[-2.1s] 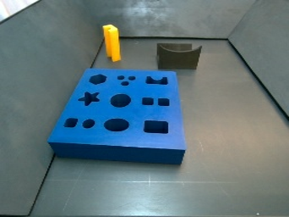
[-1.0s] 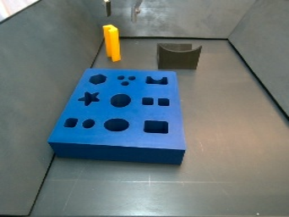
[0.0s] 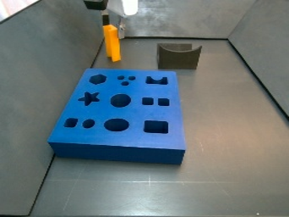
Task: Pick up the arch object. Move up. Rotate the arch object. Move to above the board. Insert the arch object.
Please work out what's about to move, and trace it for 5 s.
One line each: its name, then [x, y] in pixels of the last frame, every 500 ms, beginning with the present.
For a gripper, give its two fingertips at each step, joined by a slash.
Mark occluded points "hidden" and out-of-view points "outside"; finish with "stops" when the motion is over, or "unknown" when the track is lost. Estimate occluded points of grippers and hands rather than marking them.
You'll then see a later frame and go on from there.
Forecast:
yellow arch block: [112, 43] [112, 43] [112, 43] [112, 42] [111, 42] [110, 42] [111, 42] [112, 37] [112, 29] [114, 23] [117, 12]
gripper: [122, 38]/[108, 29] [121, 43]/[109, 33] [112, 48]/[101, 38] [118, 44]/[107, 35] [115, 48]/[105, 38] [112, 46]/[108, 41] [112, 46]/[108, 42] [115, 42]/[111, 38] [114, 33]/[109, 29] [116, 25]/[112, 22] [119, 13]/[114, 11]

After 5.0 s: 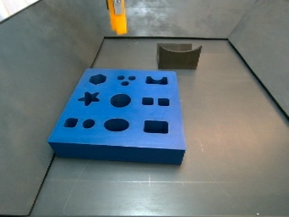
yellow arch block: [117, 12] [117, 2] [116, 0] [115, 0] [115, 0] [114, 0] [114, 0] [114, 0] [113, 1] [113, 4] [113, 7]
gripper: [119, 13]/[114, 11] outside outside outside outside outside outside outside outside outside outside

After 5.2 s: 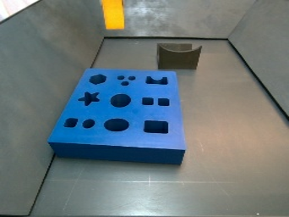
yellow arch block: [113, 8] [114, 19] [115, 30] [116, 41] [116, 48] stops
gripper: [107, 7]/[121, 6] [109, 22]/[122, 21] [111, 33]/[123, 32] [111, 41]/[124, 41] [107, 48]/[130, 47] [104, 40]/[132, 38] [102, 25]/[132, 24] [101, 25]/[130, 20] [103, 26]/[128, 19] [107, 28]/[124, 18] [111, 28]/[120, 18]

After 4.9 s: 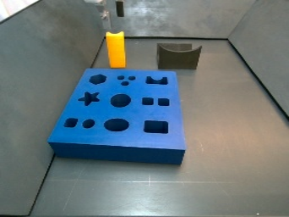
yellow arch block: [116, 50] [116, 50] [116, 50] [116, 50] [116, 50] [116, 50] [116, 50] [116, 50] [117, 49] [118, 39] [119, 23]
gripper: [110, 28]/[121, 18] [116, 28]/[116, 18] [121, 27]/[111, 19] [126, 26]/[107, 20] [129, 24]/[103, 21] [131, 23]/[102, 23] [130, 28]/[101, 28] [131, 40]/[103, 40] [125, 48]/[109, 48] [125, 38]/[113, 39] [127, 21]/[114, 21]

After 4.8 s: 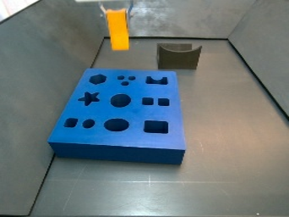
yellow arch block: [118, 29] [119, 14] [120, 0] hidden hidden hidden hidden hidden hidden [162, 6] [160, 28]
gripper: [126, 28]/[113, 29] [127, 11]/[114, 11] outside outside outside outside outside outside outside outside [171, 28]/[152, 25]

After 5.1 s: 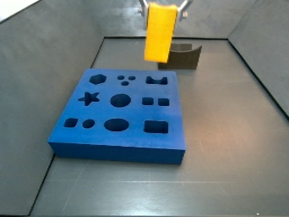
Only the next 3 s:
yellow arch block: [160, 33] [158, 53] [162, 58] [159, 58] [156, 59] [160, 68] [159, 77]
gripper: [171, 32]/[152, 29] [167, 54]/[151, 52] [171, 58]/[155, 56] [166, 58]/[150, 56] [166, 58]/[150, 57] [169, 71]/[153, 70] [168, 78]/[153, 78]

